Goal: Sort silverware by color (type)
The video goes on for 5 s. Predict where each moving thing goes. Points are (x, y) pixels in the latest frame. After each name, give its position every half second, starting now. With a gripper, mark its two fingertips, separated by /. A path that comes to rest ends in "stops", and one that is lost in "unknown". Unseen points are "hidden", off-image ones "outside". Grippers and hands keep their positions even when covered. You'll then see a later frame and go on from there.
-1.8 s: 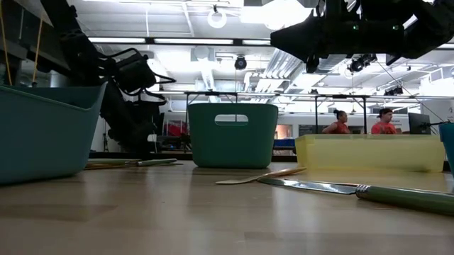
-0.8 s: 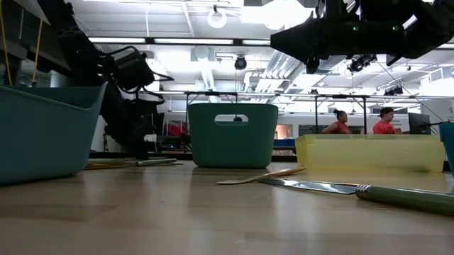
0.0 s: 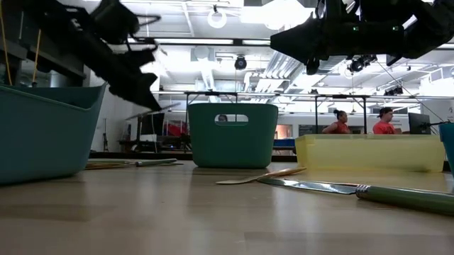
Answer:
wooden knife: (152, 111) (147, 79) (152, 48) (153, 40) (154, 41) (154, 41) (155, 42) (155, 43) (157, 43) (166, 41) (176, 40)
robot's left gripper: (159, 107)/(159, 107) (170, 64)/(170, 64) (179, 22)/(179, 21) (173, 11)/(172, 11) (173, 12)/(173, 11) (173, 13)/(173, 12) (173, 14)/(173, 13) (173, 15)/(173, 15) (173, 13)/(173, 13) (184, 11)/(184, 10) (191, 8)/(190, 7)
robot's right gripper: (270, 39)/(270, 45) (270, 39)/(270, 45) (270, 39)/(270, 45) (270, 37)/(270, 42) (270, 37)/(270, 42) (270, 36)/(270, 41) (270, 36)/(270, 41) (270, 37)/(270, 41) (269, 34)/(268, 39) (209, 38)/(211, 43) (185, 30)/(187, 36)

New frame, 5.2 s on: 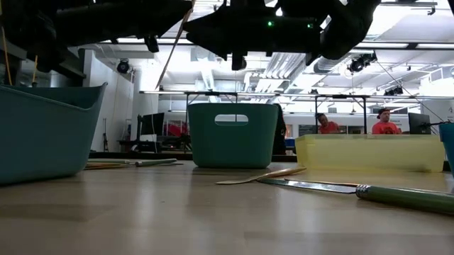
wooden knife: (177, 40) (185, 43) (189, 45) (195, 44) (216, 27) (260, 18) (292, 24) (301, 17) (336, 6) hidden hidden
robot's left gripper: (192, 7)/(191, 6) (203, 13)/(203, 12) (205, 14)/(205, 13) (203, 17)/(203, 12) (180, 18)/(180, 12) (155, 11)/(153, 5) (159, 21)/(159, 15) (162, 21)/(162, 16) stops
robot's right gripper: (185, 27)/(187, 36) (184, 27)/(190, 40) (186, 36)/(188, 40) (188, 41)/(188, 42) (209, 39)/(210, 40) (262, 23)/(262, 24) (287, 21)/(287, 22) (286, 13)/(287, 14) (407, 27)/(407, 29) outside outside

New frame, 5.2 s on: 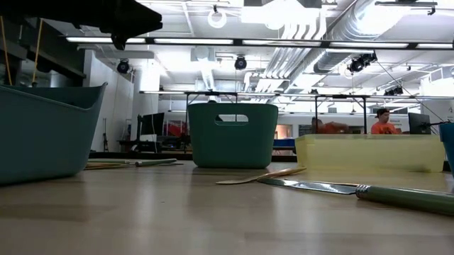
wooden knife: (262, 176) (262, 176) (262, 176) (262, 176) (262, 176) (262, 176) (261, 176) (262, 173) (262, 173) (260, 168) (243, 175)
robot's right gripper: outside outside (444, 30)/(448, 46) (300, 58)/(295, 61) (292, 149)/(282, 146) (298, 176)/(285, 171) (298, 177)/(289, 174) (301, 182)/(298, 181) (300, 182)/(299, 182) (292, 164)/(291, 164) (282, 144)/(282, 144)

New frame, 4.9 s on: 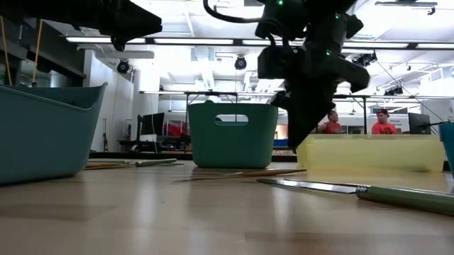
robot's right gripper: (292, 147)/(292, 147) (259, 151)/(253, 150) (266, 177)/(254, 172) (277, 188)/(274, 187) (276, 188)/(276, 188) (276, 188)/(276, 188) (276, 187)/(275, 187) (267, 167)/(267, 167) (275, 161)/(274, 161) (291, 167)/(286, 166) (302, 177)/(294, 174)

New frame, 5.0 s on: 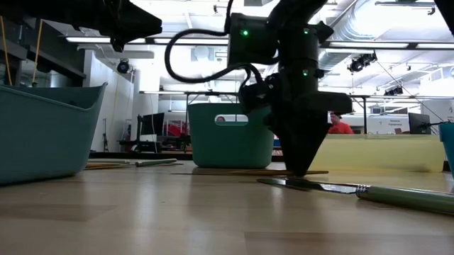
wooden knife: (250, 173) (250, 173) (250, 173) (250, 173) (250, 173) (257, 159) (259, 120) (255, 72) (252, 23) (245, 7) (241, 16)
robot's left gripper: (161, 29)/(161, 23) (161, 29)/(161, 23) (161, 29)/(161, 23) (161, 29)/(161, 23) (161, 29)/(161, 23) (161, 29)/(161, 24) (161, 30)/(161, 24) (161, 30)/(161, 25) (168, 32)/(169, 26) (179, 33)/(179, 28) (179, 33)/(179, 28)
robot's right gripper: (302, 177)/(294, 174) (309, 183)/(306, 181) (308, 183)/(308, 183) (307, 183)/(307, 183) (306, 181)/(305, 180) (301, 160)/(300, 160) (321, 120)/(320, 120) (372, 110)/(372, 110) (271, 29)/(271, 29) (245, 47)/(245, 47) (244, 48)/(244, 49)

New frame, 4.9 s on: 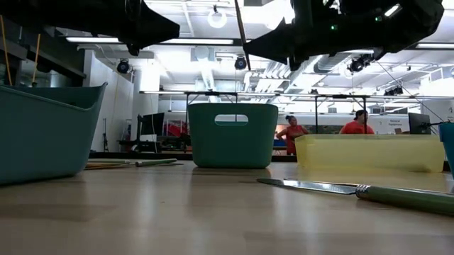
wooden knife: (238, 13) (251, 31) (305, 152) (227, 169) (222, 169) stops
green plastic basket: (233, 135) (233, 135) (233, 135) (233, 135) (233, 135) (233, 135) (233, 135) (233, 135) (233, 135) (224, 135) (221, 135)
robot's right gripper: (244, 48)/(244, 49) (244, 48)/(244, 48) (351, 58)/(351, 58) outside (316, 54)/(316, 56) (213, 77)/(213, 92) outside outside (223, 105)/(231, 108) (234, 164)/(243, 160) (234, 173)/(244, 170)

